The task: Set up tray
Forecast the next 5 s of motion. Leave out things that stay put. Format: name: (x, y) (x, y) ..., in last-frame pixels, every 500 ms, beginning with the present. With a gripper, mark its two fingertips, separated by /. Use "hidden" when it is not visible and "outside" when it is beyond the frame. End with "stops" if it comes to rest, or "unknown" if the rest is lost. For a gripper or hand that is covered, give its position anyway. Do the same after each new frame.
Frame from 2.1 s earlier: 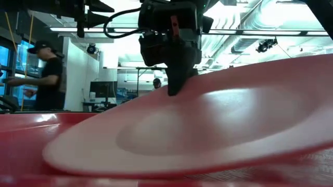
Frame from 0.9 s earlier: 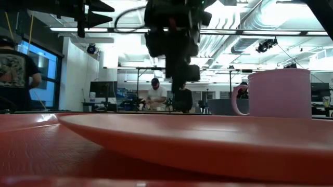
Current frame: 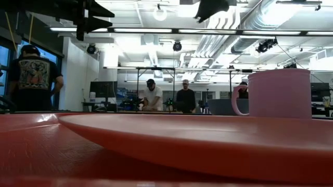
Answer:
grey bowl: (230, 108) (230, 108) (230, 108) (230, 108) (230, 108) (230, 108) (230, 108) (230, 108) (229, 106) (229, 103) (228, 99)
robot's left gripper: (112, 24)/(114, 15) (113, 22)/(114, 12) (114, 19)/(113, 8) (114, 17)/(113, 6) (114, 20)/(112, 9) stops
robot's right gripper: (197, 27)/(200, 29) (230, 43)/(232, 45) (239, 42)/(240, 47) (234, 76)/(237, 80) (220, 85)/(223, 89) (216, 92)/(221, 97) (214, 106)/(219, 110) (214, 106)/(217, 108) (211, 108)/(214, 110) (210, 114)/(212, 115) (213, 107)/(213, 107)

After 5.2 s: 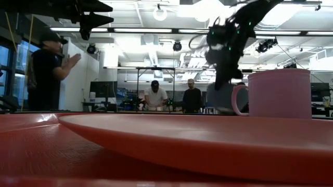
grey bowl: (227, 98) (219, 66) (211, 35) (203, 4) hidden (197, 0) (211, 2) (240, 19) (226, 26) (227, 32) (248, 45)
robot's left gripper: (113, 20)/(112, 9) (113, 20)/(112, 9) (113, 20)/(112, 9) (113, 21)/(112, 10) (113, 21)/(112, 10) (112, 27)/(110, 17) (112, 29)/(111, 19) stops
robot's right gripper: (212, 94)/(212, 94) (206, 60)/(206, 60) (201, 21)/(201, 21) outside outside outside outside outside (205, 25)/(205, 25) outside (208, 42)/(208, 42)

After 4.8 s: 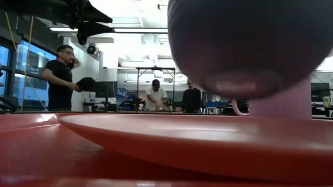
red plate: (216, 143) (216, 143) (218, 144) (225, 143) stops
grey bowl: (252, 37) (240, 55) (224, 68) (237, 72) (238, 76) stops
robot's left gripper: (112, 30)/(112, 20) (112, 30)/(112, 21) (112, 30)/(112, 21) (112, 30)/(112, 21) (112, 30)/(112, 21) (112, 30)/(112, 21) (112, 30)/(111, 20) (112, 30)/(111, 21) (110, 37)/(110, 29) (95, 64)/(99, 58) (103, 67)/(107, 59)
robot's right gripper: (222, 20)/(222, 20) (192, 48)/(192, 48) (186, 87)/(186, 87) (215, 92)/(216, 96) (209, 82)/(214, 102) outside/(188, 7) outside outside (188, 19)/(194, 25) (198, 52)/(204, 54) (209, 65)/(213, 66)

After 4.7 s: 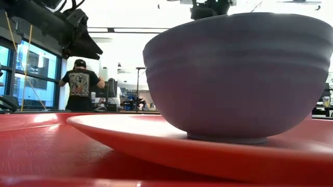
robot's left gripper: (100, 58)/(102, 52) (107, 76)/(113, 67) (126, 92)/(135, 83) (132, 82)/(132, 82) (138, 96)/(141, 94) (137, 104)/(142, 100) (136, 109)/(144, 106) (137, 109)/(145, 105) (136, 116)/(145, 112) (136, 119)/(146, 114) (137, 120)/(146, 115)
robot's right gripper: (203, 60)/(209, 61) (212, 64)/(216, 65) (216, 54)/(218, 56) (219, 54)/(221, 57) stops

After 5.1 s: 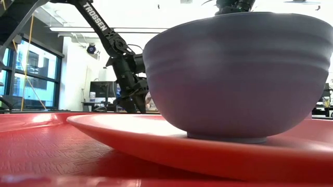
pale green cloth napkin: hidden (149, 114) (149, 114) (147, 109) (139, 93) (129, 70) (117, 44) (99, 22) (73, 20) (66, 27) (60, 30)
robot's left gripper: (137, 120)/(146, 116) (145, 120)/(152, 115) (148, 119)/(148, 119) (148, 106)/(148, 106) (142, 78)/(142, 77) (131, 45)/(131, 44) (115, 18)/(115, 17) outside outside outside outside

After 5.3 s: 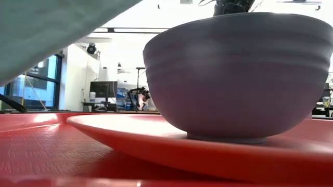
pale green cloth napkin: (52, 29) (65, 94) (53, 112) (45, 123) (43, 127) (41, 134) (41, 137) stops
robot's left gripper: outside (84, 55)/(85, 54) (63, 95)/(64, 94) (60, 101)/(64, 97) (61, 103)/(67, 95) (43, 111)/(57, 103) (66, 91)/(81, 86) (108, 11)/(117, 4) (116, 5)/(122, 5) (109, 12)/(114, 14) (113, 11)/(115, 15)
robot's right gripper: (217, 50)/(217, 54) (218, 49)/(217, 53) (218, 49)/(218, 53) (218, 49)/(217, 53) (217, 49)/(217, 53) (217, 49)/(217, 53) (217, 49)/(217, 53) (217, 49)/(217, 53) (219, 47)/(218, 52) (228, 41)/(229, 46) (219, 32)/(223, 38)

